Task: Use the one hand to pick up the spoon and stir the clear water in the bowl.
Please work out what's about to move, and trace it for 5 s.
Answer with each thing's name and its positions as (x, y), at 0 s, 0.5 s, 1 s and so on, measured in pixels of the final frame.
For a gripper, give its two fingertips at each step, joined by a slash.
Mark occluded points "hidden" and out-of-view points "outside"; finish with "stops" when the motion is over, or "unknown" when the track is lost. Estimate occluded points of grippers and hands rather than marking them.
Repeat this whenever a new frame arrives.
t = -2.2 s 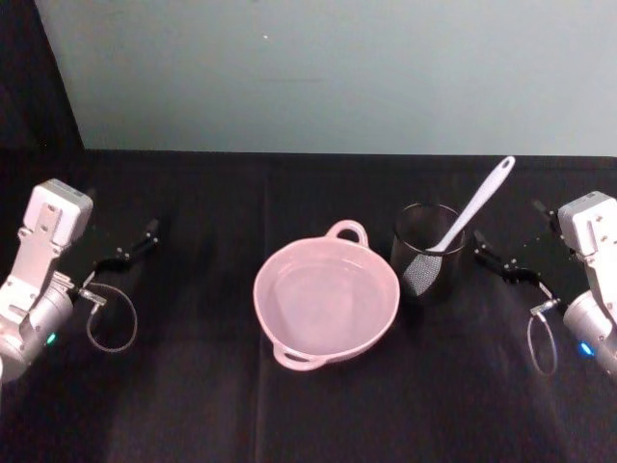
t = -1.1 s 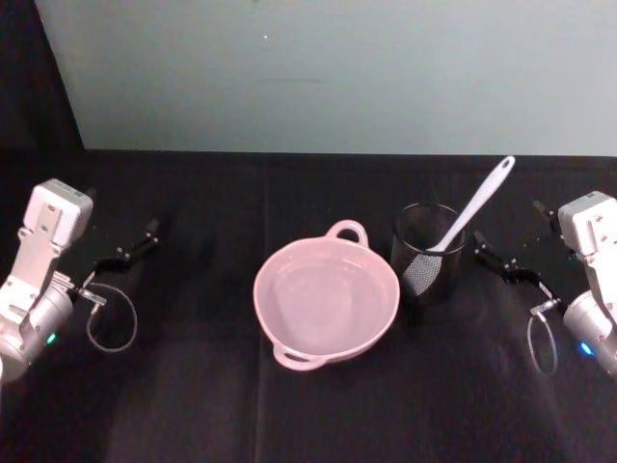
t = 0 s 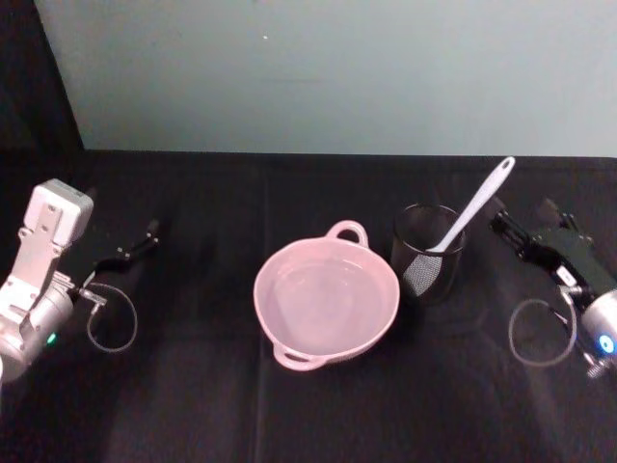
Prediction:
white spatula spoon: (458, 227) (458, 227) (458, 227) (457, 225) (455, 207) (450, 146) (449, 132) (398, 151) (334, 176) (321, 200) (309, 224)
robot's right gripper: (491, 206)/(542, 205) (466, 169)/(500, 181) (470, 161)/(495, 171) (480, 162)/(490, 165) (471, 142)/(477, 141) (448, 66)/(456, 63) (445, 54)/(453, 50) (445, 56)/(452, 52) (318, 106)/(325, 102) (290, 186)/(296, 181) (263, 179)/(269, 174)

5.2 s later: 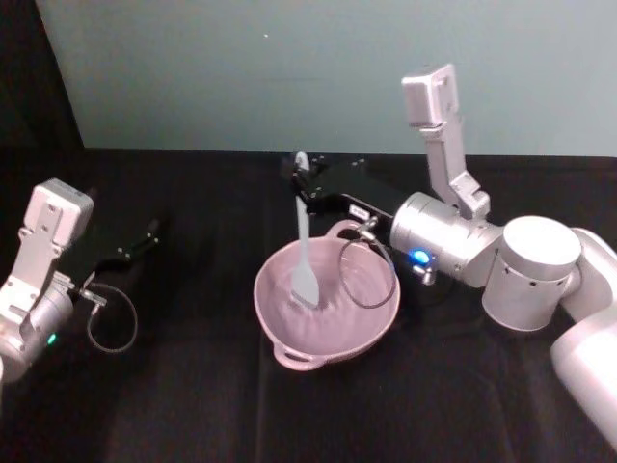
white spatula spoon: (304, 233) (356, 226) (308, 255) (310, 235) (347, 222) (332, 242) (286, 246) (306, 240) (343, 233) (311, 244) (291, 236)
robot's right gripper: (286, 166)/(292, 162) (341, 163)/(348, 159) (285, 192)/(291, 187) (265, 177)/(271, 173) (336, 152)/(342, 149) (321, 179)/(327, 175) (249, 189)/(255, 184) (293, 155)/(299, 151) (353, 155)/(360, 152) (276, 191)/(282, 186) (248, 175)/(254, 170)

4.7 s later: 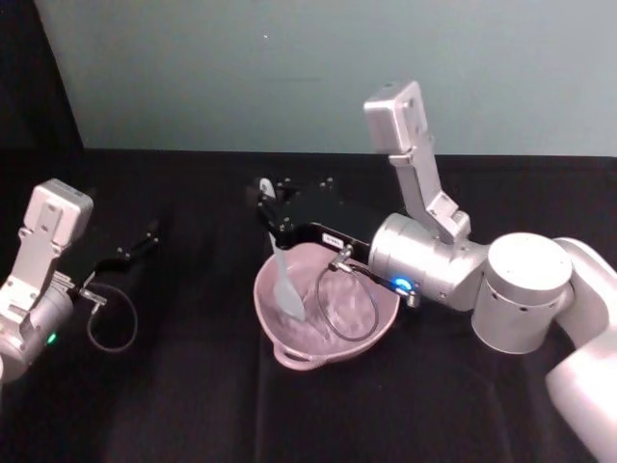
white spatula spoon: (280, 254) (298, 224) (302, 238) (305, 252) (298, 253) (283, 238) (310, 233) (337, 228) (338, 222) stops
robot's right gripper: (247, 194)/(253, 189) (272, 162)/(278, 157) (349, 149)/(356, 145) (321, 176)/(328, 171) (250, 202)/(256, 196) (250, 173)/(256, 168) (306, 148)/(312, 144) (310, 164)/(316, 160) (242, 190)/(248, 184) (259, 159)/(265, 154) (322, 152)/(329, 148)

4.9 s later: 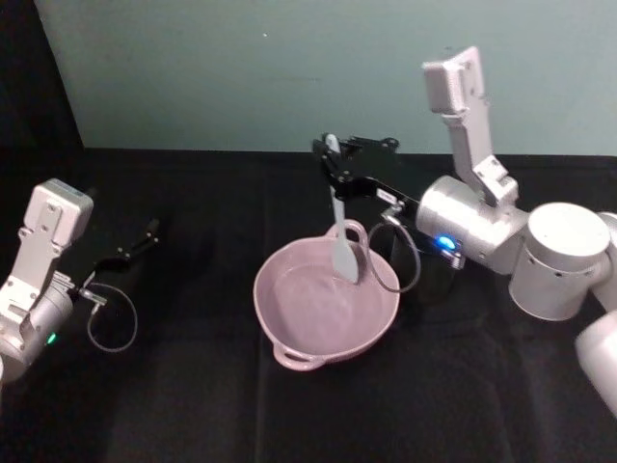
white spatula spoon: (339, 212) (330, 240) (283, 250) (316, 220) (339, 231) (321, 237) (301, 216) (342, 181) (424, 137) (429, 163) (434, 189)
robot's right gripper: (316, 149)/(322, 144) (302, 177)/(309, 172) (251, 190)/(257, 184) (291, 158)/(297, 154) (328, 163)/(335, 159) (265, 198)/(271, 193) (243, 187)/(250, 181) (308, 70)/(315, 64) (405, 64)/(413, 58) (431, 109)/(439, 105) (433, 127)/(440, 124)

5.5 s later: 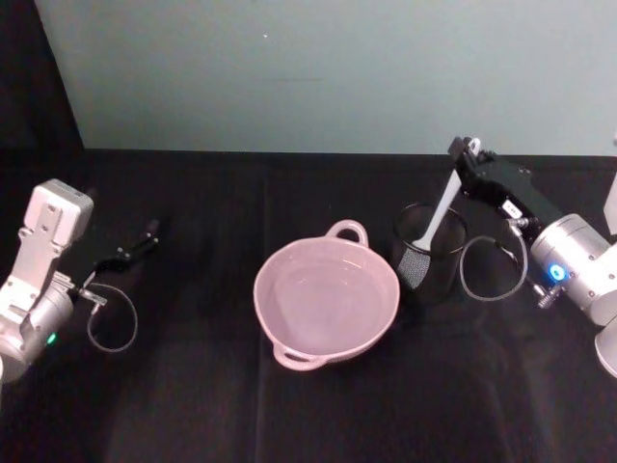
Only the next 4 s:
white spatula spoon: (439, 215) (448, 223) (458, 227) stops
robot's right gripper: (454, 146)/(460, 146) (454, 165)/(471, 166) (453, 184)/(495, 182) (459, 201)/(513, 190) (494, 225)/(553, 203) (513, 228)/(571, 210) (492, 234)/(547, 216) stops

